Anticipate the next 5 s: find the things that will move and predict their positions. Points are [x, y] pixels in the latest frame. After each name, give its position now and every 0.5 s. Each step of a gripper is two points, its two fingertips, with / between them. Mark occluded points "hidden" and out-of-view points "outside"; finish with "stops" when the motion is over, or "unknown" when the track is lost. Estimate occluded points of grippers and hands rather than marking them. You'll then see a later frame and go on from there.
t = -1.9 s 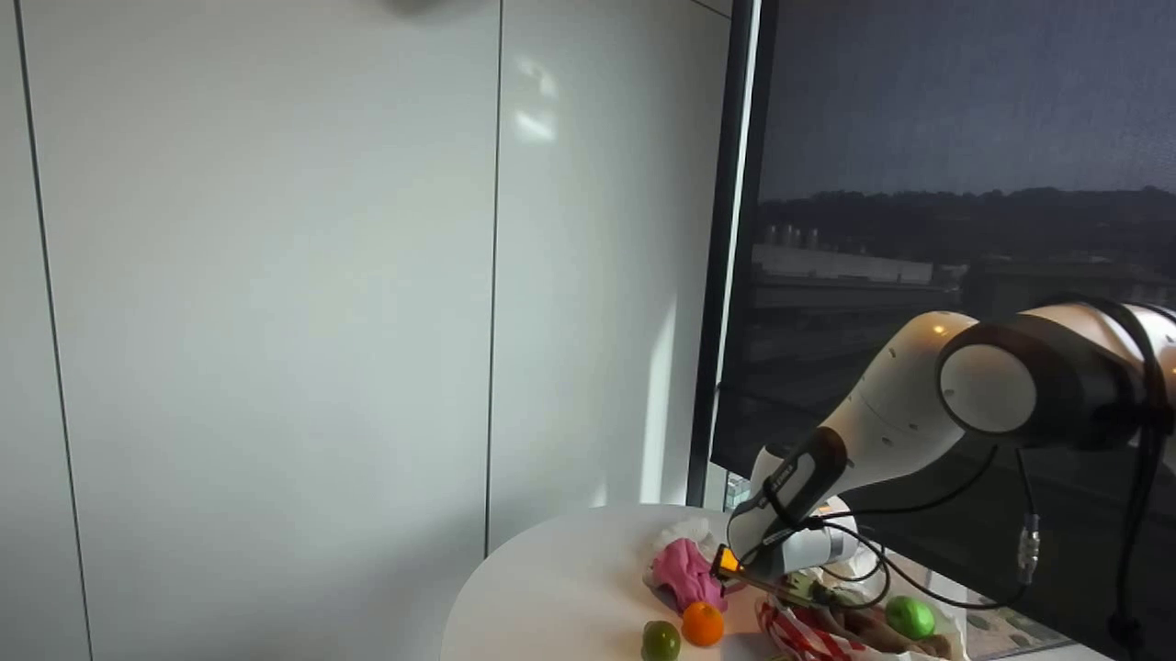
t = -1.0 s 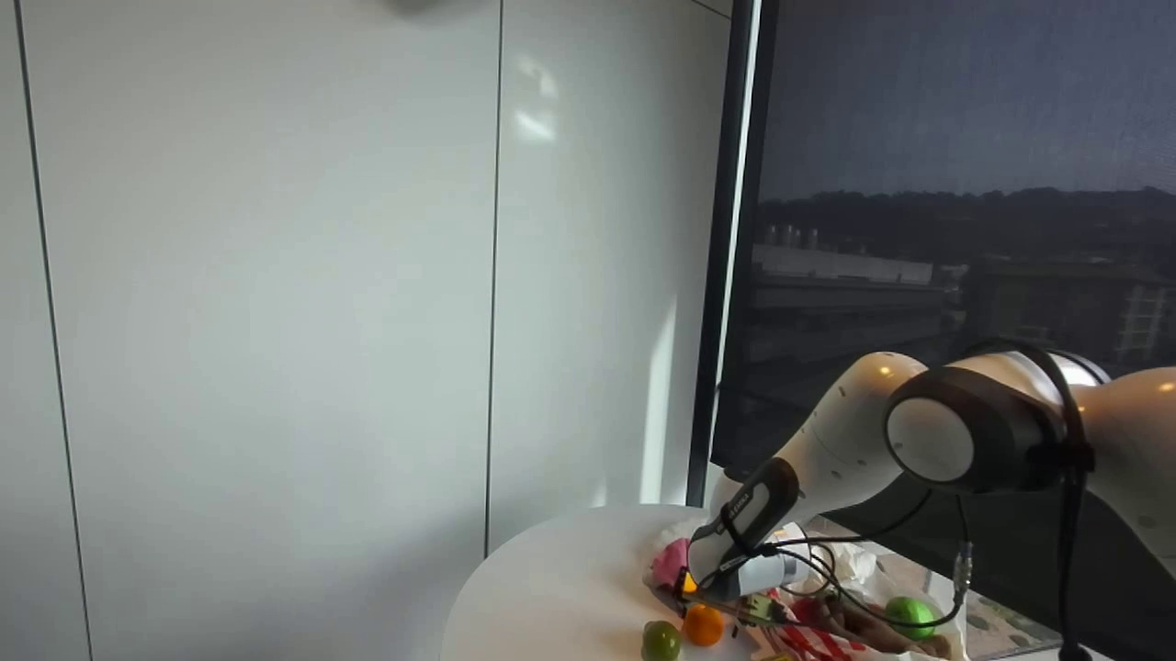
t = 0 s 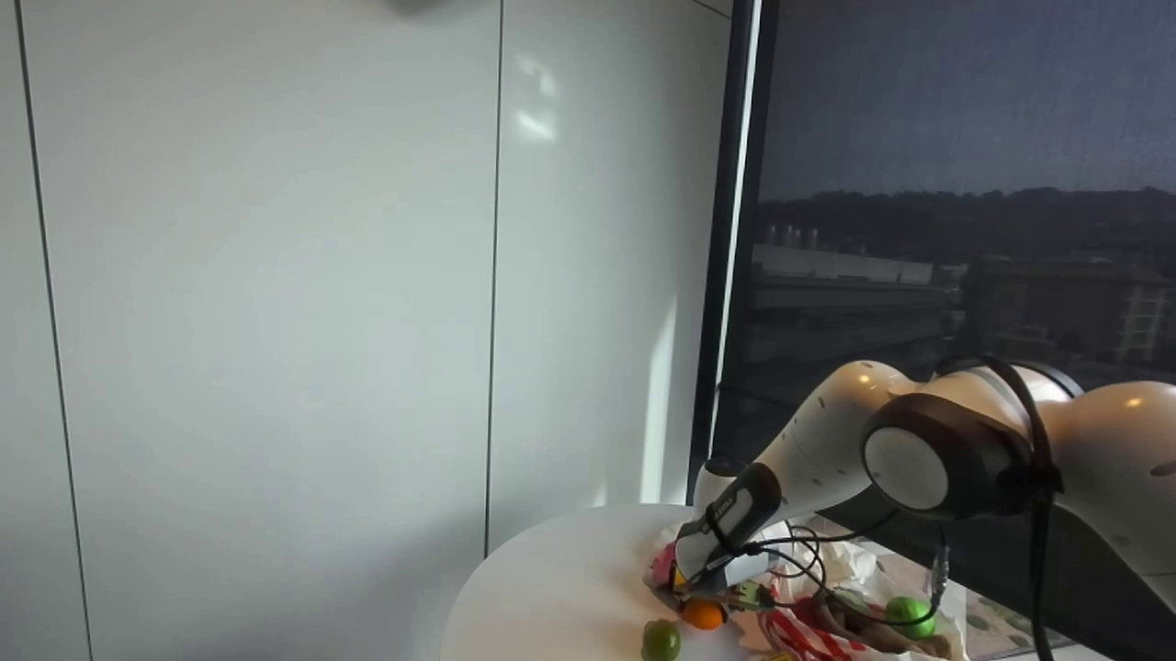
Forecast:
orange fruit: [704, 610] [785, 567] [860, 580] [874, 594] [883, 608] [878, 617] stops
gripper: [721, 617]/[683, 607] [802, 571]/[762, 562] [881, 590]/[837, 578] [905, 600]/[861, 588] [903, 606]/[860, 595] [883, 588]/[834, 575] [800, 594]/[753, 578] [743, 617]/[694, 602] [699, 637]/[651, 624] [682, 642]/[635, 633] [674, 654]/[641, 650]

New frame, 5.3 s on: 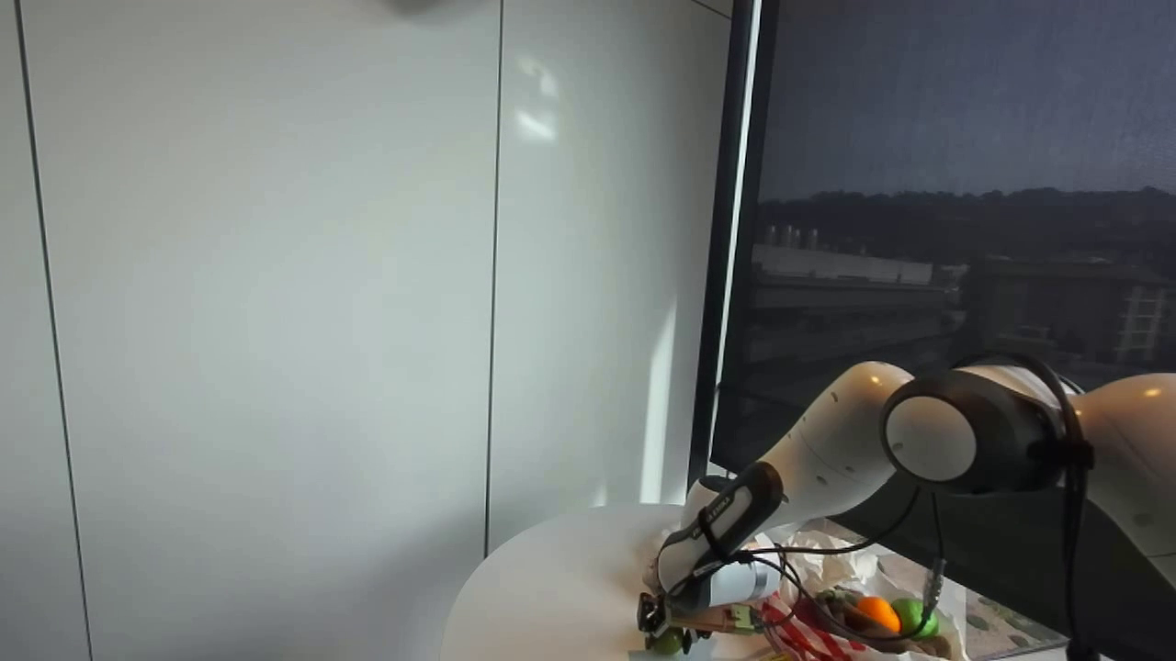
dark green fruit: [665, 637] [739, 582] [811, 539] [864, 576] [863, 599] [857, 615] [856, 617] [856, 617] hidden hidden hidden
gripper: [682, 648]/[649, 644] [726, 586]/[694, 581] [830, 554]/[795, 542] [884, 594]/[846, 578] [890, 615]/[846, 594] [879, 613]/[829, 588] [822, 624]/[771, 600] outside/[776, 643] outside outside outside

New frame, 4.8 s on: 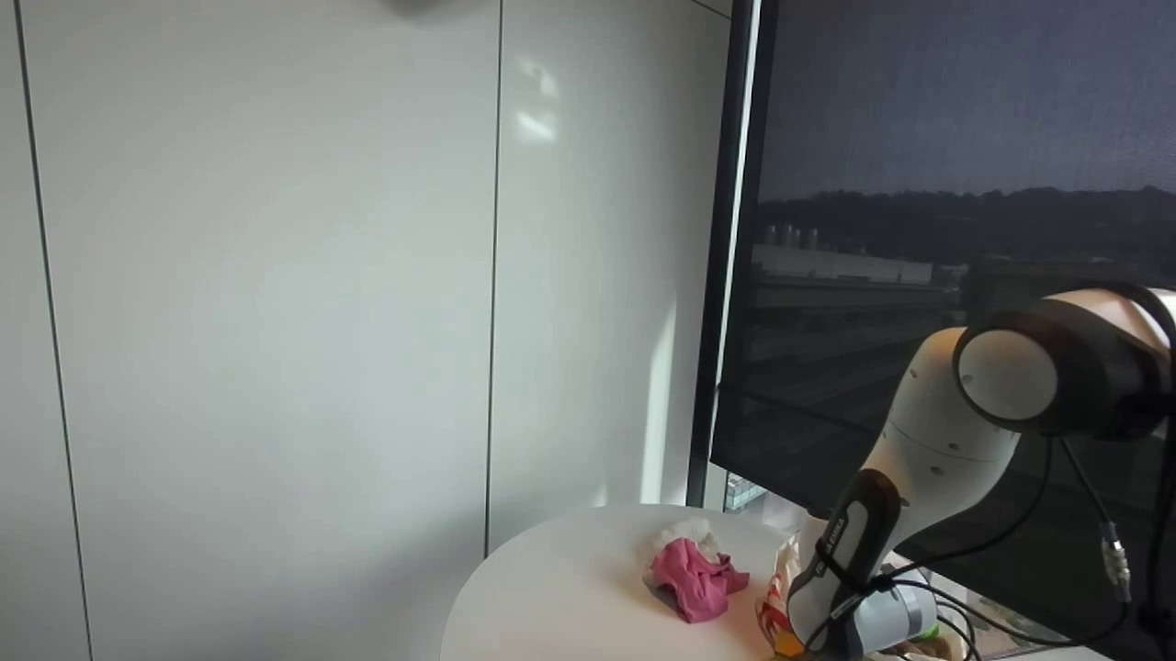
yellow tub with red lid: hidden [812, 633] [828, 607] [856, 583] [882, 591] [892, 617] [904, 637] stops
gripper: outside outside [842, 606]/[816, 595] [871, 588]/[845, 576] [898, 604]/[871, 592] [910, 611]/[870, 594] [862, 601]/[813, 579] [802, 645]/[752, 617] outside/[757, 657] outside outside

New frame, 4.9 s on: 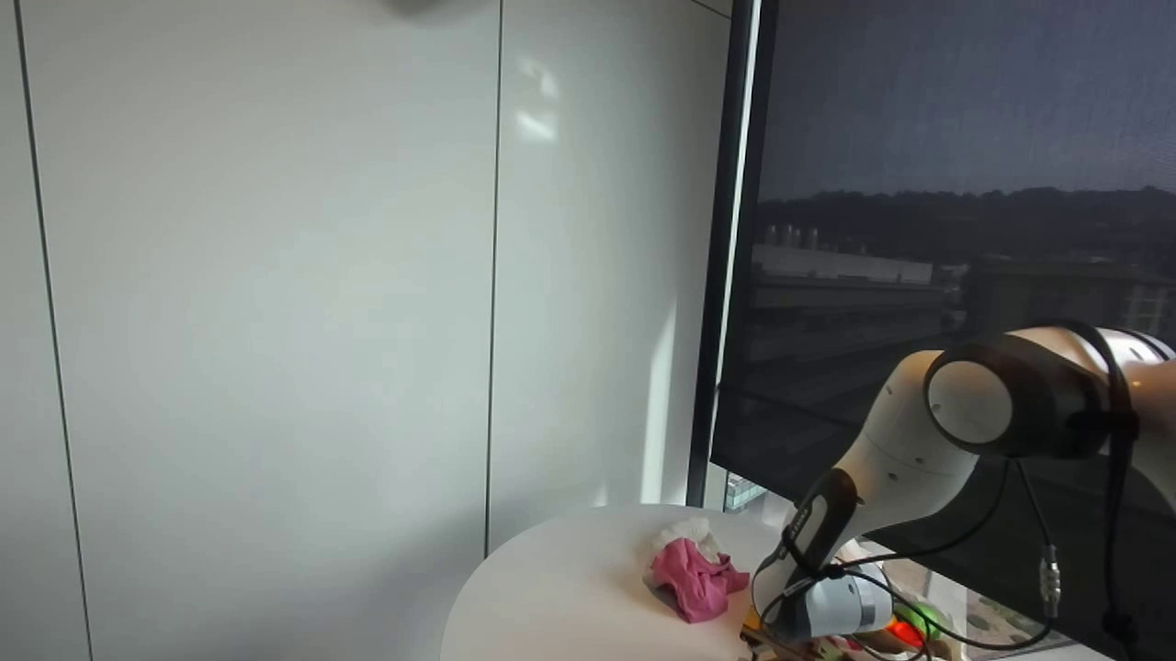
yellow-green toy fruit: hidden hidden hidden hidden [772, 659] [771, 658] [769, 656] [786, 642] [824, 613] [862, 584] [878, 591]
gripper: outside outside [767, 658]/[730, 634] [804, 631]/[755, 602] outside/[748, 641] outside/[752, 659] outside outside/[749, 650] [809, 596]/[786, 579] [882, 588]/[857, 573] [902, 615]/[872, 599]

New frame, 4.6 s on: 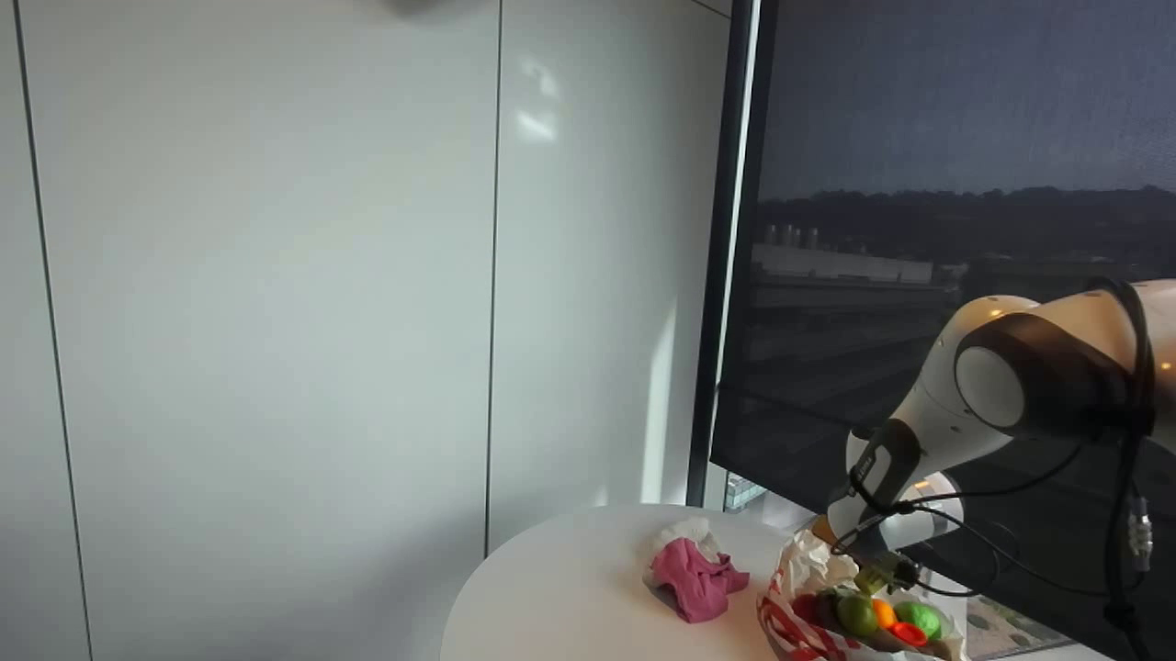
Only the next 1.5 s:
yellow-green toy fruit: [869, 578] [880, 594] [890, 610] [900, 624]
gripper: [890, 591]/[865, 576] [903, 620]/[867, 600] [877, 614]/[830, 587] [825, 597]/[780, 571]

